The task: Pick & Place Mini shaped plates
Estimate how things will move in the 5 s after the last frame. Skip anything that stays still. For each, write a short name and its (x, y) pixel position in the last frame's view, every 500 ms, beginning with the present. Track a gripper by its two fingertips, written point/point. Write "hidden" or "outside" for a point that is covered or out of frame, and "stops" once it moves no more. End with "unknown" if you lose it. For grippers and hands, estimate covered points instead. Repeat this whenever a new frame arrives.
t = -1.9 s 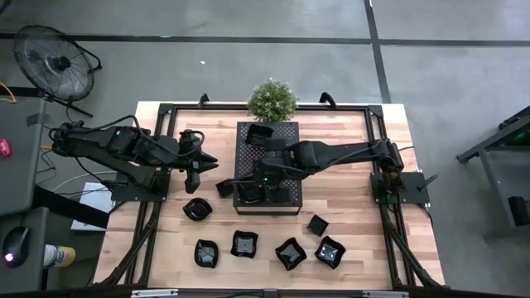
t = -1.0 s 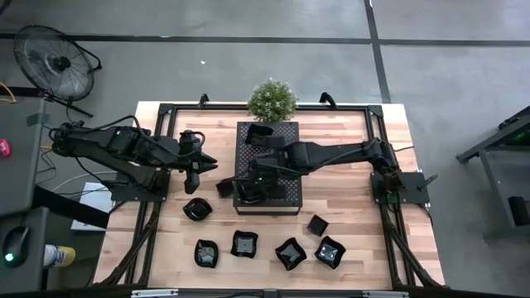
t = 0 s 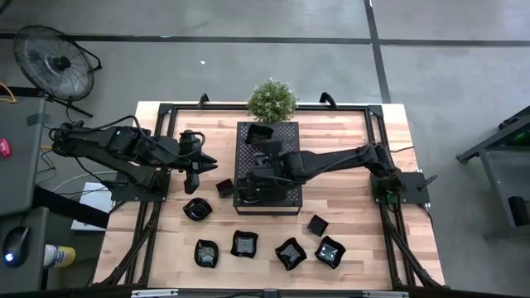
robot's left gripper: (217, 162)/(218, 166) (217, 162)/(218, 166) (217, 162)/(218, 166) (217, 162)/(218, 166) (217, 162)/(218, 166) (215, 162)/(215, 166) (216, 166)/(217, 169) (213, 175)/(214, 178) (214, 179)/(215, 181) (217, 179)/(220, 185) (216, 181)/(219, 188)
robot's right gripper: (267, 166)/(267, 166) (268, 168)/(268, 168) (268, 171)/(268, 171) (268, 172)/(268, 170) (270, 171)/(269, 164) (284, 159)/(286, 152) (299, 146)/(301, 139) (302, 145)/(304, 138) stops

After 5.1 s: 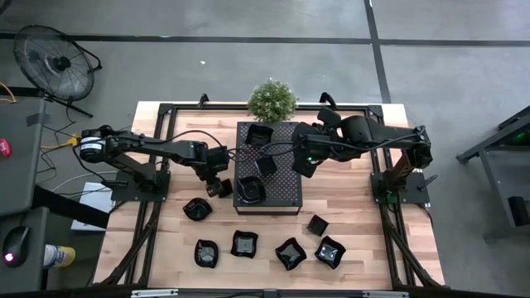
small black square dish: (224, 188) (222, 187) (220, 183) (216, 177) (212, 170) (229, 149) (244, 141) (261, 150) (270, 155) (269, 159) (268, 160)
robot's left gripper: (216, 181)/(219, 187) (217, 184)/(217, 184) (209, 183)/(209, 183) (204, 176)/(204, 176) (200, 169)/(200, 169) (217, 153)/(217, 153) (235, 148)/(235, 148) (253, 158)/(253, 158) (263, 165)/(263, 165) (263, 170)/(263, 170) (263, 165)/(263, 165)
robot's right gripper: (302, 141)/(306, 134) (303, 138)/(306, 132) (303, 137)/(306, 130) (304, 134)/(307, 128) (318, 116)/(322, 110) (329, 104)/(334, 98) (330, 103)/(334, 97) (334, 99)/(338, 92) (347, 91)/(351, 84) stops

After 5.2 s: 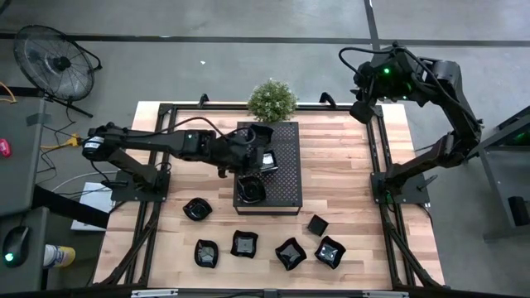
robot's left gripper: (260, 169)/(260, 169) (251, 158)/(251, 158) (262, 166)/(262, 166) (260, 171)/(260, 171) (262, 173)/(262, 173) (261, 174)/(261, 174) (262, 171)/(262, 171) (260, 173)/(263, 171) (259, 172)/(262, 170) (237, 170)/(240, 169) (193, 175)/(198, 177)

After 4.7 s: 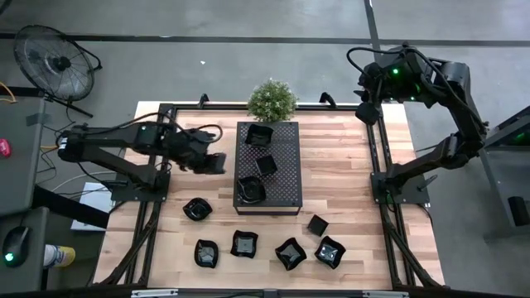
robot's left gripper: (222, 172)/(226, 172) (192, 174)/(196, 177) (198, 192)/(200, 196) (206, 195)/(206, 200) (206, 202)/(207, 206) (203, 213)/(205, 217) (205, 215)/(206, 220) (206, 227)/(207, 229) (201, 219)/(205, 227) (201, 216)/(204, 223) (201, 218)/(202, 222)
robot's right gripper: (354, 93)/(357, 86) (354, 93)/(358, 86) (348, 103)/(351, 96) stops

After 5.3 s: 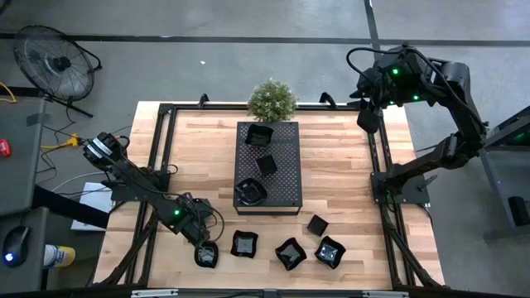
black rounded dish: (197, 209) (198, 206) (200, 201) (204, 193) (214, 184) (230, 183) (247, 188) (255, 187) (254, 186) stops
robot's left gripper: (202, 220)/(202, 220) (199, 218)/(199, 218) (202, 210)/(202, 210) (204, 203)/(204, 203) (214, 195)/(214, 195) (225, 191)/(225, 191) (241, 198)/(241, 198) (255, 199)/(255, 199) (251, 197)/(251, 197) stops
robot's right gripper: (347, 106)/(349, 99) (347, 106)/(349, 99) (347, 106)/(349, 99) (348, 105)/(350, 98) (349, 104)/(352, 97) (355, 92)/(359, 86) (354, 94)/(358, 88) (352, 97)/(356, 90) stops

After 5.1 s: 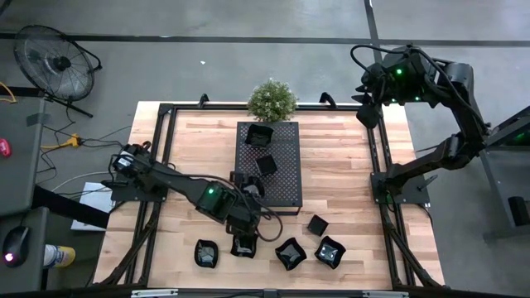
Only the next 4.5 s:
robot's left gripper: (249, 199)/(249, 200) (249, 198)/(249, 201) (250, 197)/(249, 201) (251, 194)/(250, 202) (250, 190)/(248, 199) (244, 182)/(242, 191) (230, 164)/(231, 173) (210, 157)/(213, 165) (207, 157)/(210, 165) (204, 160)/(206, 168)
robot's right gripper: (352, 99)/(355, 92) (351, 99)/(355, 93) (351, 99)/(354, 93) (351, 100)/(354, 94) (350, 101)/(353, 95) (350, 101)/(353, 95) (350, 103)/(352, 96) (360, 115)/(363, 108) (357, 154)/(360, 149) (342, 190)/(344, 186)

